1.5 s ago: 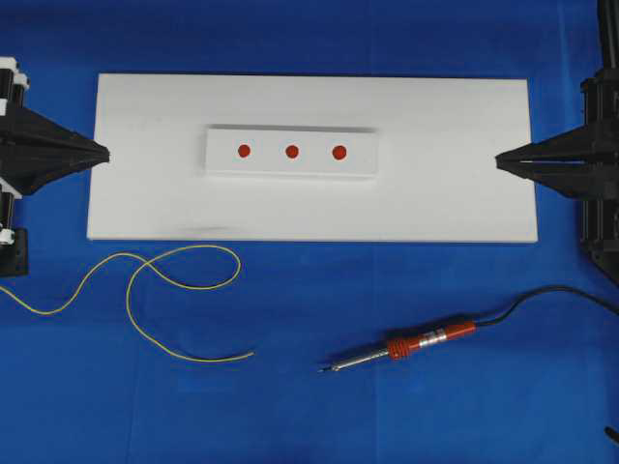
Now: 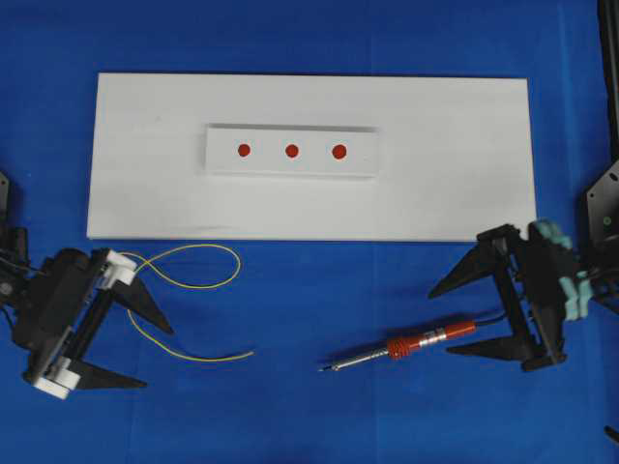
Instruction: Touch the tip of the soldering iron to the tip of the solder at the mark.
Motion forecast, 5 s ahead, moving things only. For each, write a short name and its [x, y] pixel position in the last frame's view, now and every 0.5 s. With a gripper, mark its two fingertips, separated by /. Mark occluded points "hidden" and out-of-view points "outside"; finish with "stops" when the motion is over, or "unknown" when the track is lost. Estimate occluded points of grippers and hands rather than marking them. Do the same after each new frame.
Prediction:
red-handled soldering iron: [404, 347] [404, 345] [403, 343] [403, 344] [405, 344] [405, 322] [390, 236] [385, 156] [379, 147] stops
yellow solder wire: [136, 292] [136, 294] [135, 296] [134, 296] [134, 295] [129, 298] [135, 263] [136, 238] [135, 231] stops
robot's left gripper: [170, 331]/[138, 393] [190, 348]/[162, 405] [183, 363]/[173, 384] [189, 362]/[186, 369] [182, 365]/[179, 372] [166, 358]/[164, 366] [194, 267]/[194, 274] [205, 186]/[206, 192] [202, 173]/[205, 179] [194, 175]/[197, 181] [198, 179]/[200, 185]
robot's right gripper: [454, 356]/[437, 293] [430, 371]/[421, 313] [422, 353]/[419, 333] [420, 348]/[419, 340] [427, 347]/[426, 339] [425, 329]/[424, 321] [406, 246]/[407, 238] [398, 163]/[401, 156] [393, 158]/[395, 151] stops

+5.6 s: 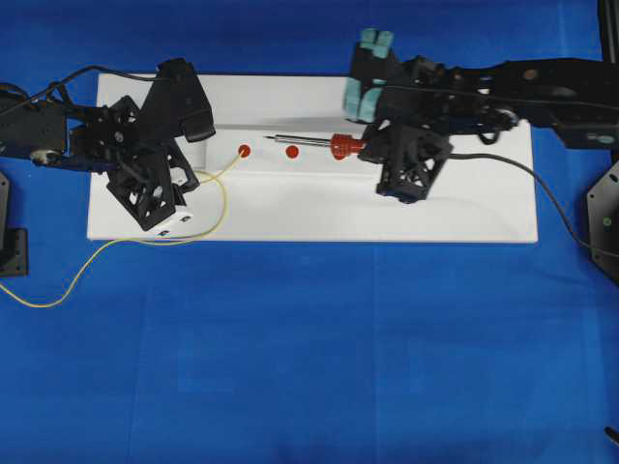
red-handled soldering iron: [348, 146] [340, 149] [333, 152] [325, 156] [325, 156] [325, 156] [325, 156] [325, 156] [325, 156] [331, 155] [364, 152]
robot's left gripper: [196, 180]/[198, 185] [196, 180]/[198, 185] [195, 180]/[198, 186] [191, 181]/[194, 187] [197, 179]/[200, 185] [197, 179]/[200, 185] [197, 179]/[199, 185] [197, 179]/[200, 185] [198, 177]/[200, 183] [155, 175]/[157, 182] [148, 176]/[150, 182]
robot's right gripper: [358, 155]/[361, 148] [338, 162]/[341, 155] [338, 165]/[340, 158] [338, 165]/[340, 158] [338, 165]/[340, 157] [338, 165]/[340, 158] [338, 165]/[340, 158] [338, 165]/[340, 158] [338, 165]/[340, 158] [338, 165]/[340, 157] [352, 157]/[354, 149]

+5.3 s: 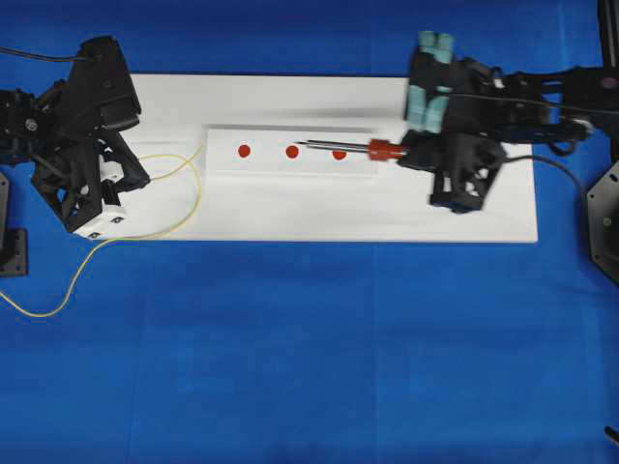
red-handled soldering iron: [385, 151] [398, 150] [397, 151] [396, 151] [393, 155] [387, 155] [380, 156] [374, 157] stops
yellow solder wire: [119, 227] [123, 226] [129, 226] stops
robot's left gripper: [147, 176]/[149, 183] [177, 176]/[179, 182] [240, 186]/[242, 192] [257, 179]/[260, 186] [252, 183]/[254, 189] stops
robot's right gripper: [401, 161]/[403, 154] [414, 162]/[416, 154] [413, 161]/[415, 153] [411, 161]/[413, 154] [406, 165]/[408, 157] [393, 165]/[396, 158] [389, 166]/[391, 159] stops

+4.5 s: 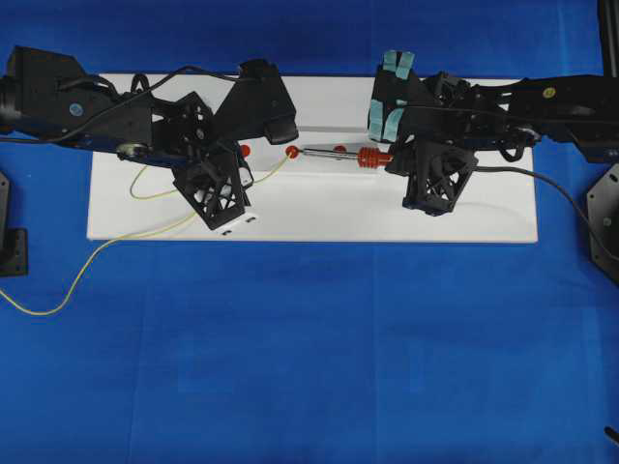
red-handled soldering iron: [374, 158] [374, 158] [374, 158] [375, 157] [394, 151] [444, 156] [444, 157] [444, 157] [441, 159] [432, 164] [425, 164]
yellow solder wire: [133, 225] [132, 225] [130, 225] [128, 223] [128, 223] [128, 223] [134, 226] [151, 220] [158, 218] stops
robot's left gripper: [251, 180]/[254, 186] [251, 180]/[254, 186] [237, 181]/[240, 187] [205, 182]/[208, 188] [204, 182]/[207, 188] [205, 182]/[208, 188] [261, 182]/[263, 189] [303, 189]/[306, 195] [303, 184]/[306, 190] stops
robot's right gripper: [389, 168]/[391, 161] [388, 168]/[391, 161] [388, 168]/[391, 161] [388, 168]/[391, 161] [414, 163]/[416, 155] [460, 168]/[462, 161] [459, 169]/[461, 162] [459, 168]/[462, 160] [457, 169]/[459, 161] [445, 175]/[447, 168] [440, 174]/[442, 167]

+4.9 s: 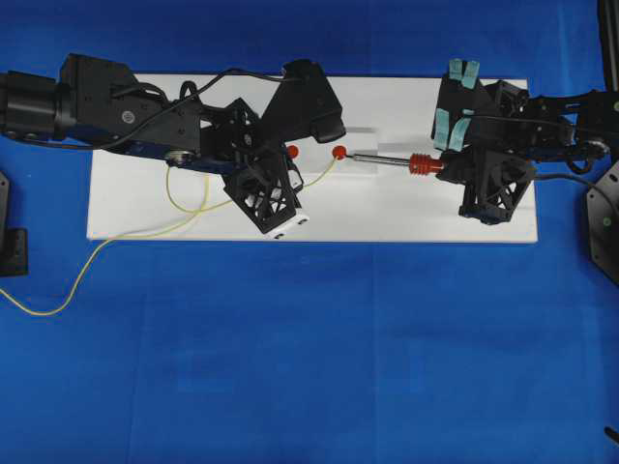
red-handled soldering iron: [426, 164] [423, 164] [423, 164] [423, 164] [423, 164] [423, 164] [423, 164] [423, 164] [433, 159] [448, 153] [459, 172]
yellow solder wire: [158, 218] [158, 217] [158, 217] [158, 217] [158, 217] [153, 218] [147, 219] [140, 221] [134, 222] [129, 223] [127, 232]
robot's left gripper: [303, 184]/[306, 189] [303, 180]/[306, 186] [303, 180]/[306, 186] [303, 180]/[306, 186] [303, 180]/[306, 186] [303, 181]/[306, 186] [303, 180]/[306, 186] [273, 170]/[275, 176] [221, 170]/[223, 176] [203, 177]/[205, 183] [200, 185]/[202, 192]
robot's right gripper: [441, 175]/[443, 168] [438, 174]/[440, 167] [438, 175]/[440, 167] [438, 174]/[440, 167] [438, 174]/[440, 167] [438, 174]/[440, 167] [438, 174]/[440, 167] [438, 174]/[440, 167] [438, 174]/[440, 167] [470, 164]/[472, 157] [475, 166]/[478, 159]

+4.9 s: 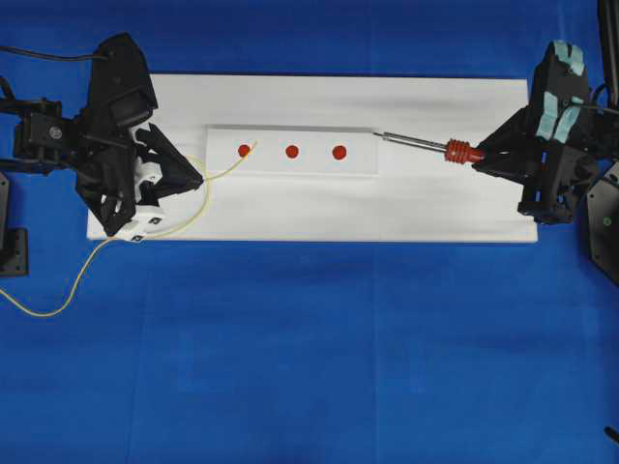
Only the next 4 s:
red-handled soldering iron: [464, 153] [437, 244] [411, 320] [398, 343] stops
yellow solder wire: [127, 223] [128, 263] [129, 292] stops
robot's left gripper: [200, 177]/[202, 183] [184, 280]/[184, 287] [176, 361]/[175, 368] [185, 360]/[183, 373] [182, 337]/[174, 389] [165, 258]/[153, 315] [113, 145]/[109, 206] [80, 145]/[78, 202] [79, 147]/[78, 203]
robot's right gripper: [478, 165]/[480, 158] [470, 247]/[469, 239] [427, 331]/[426, 323] [415, 350]/[414, 342] [412, 372]/[405, 313] [437, 286]/[428, 219] [503, 174]/[509, 104] [496, 174]/[507, 117] [493, 182]/[502, 124]

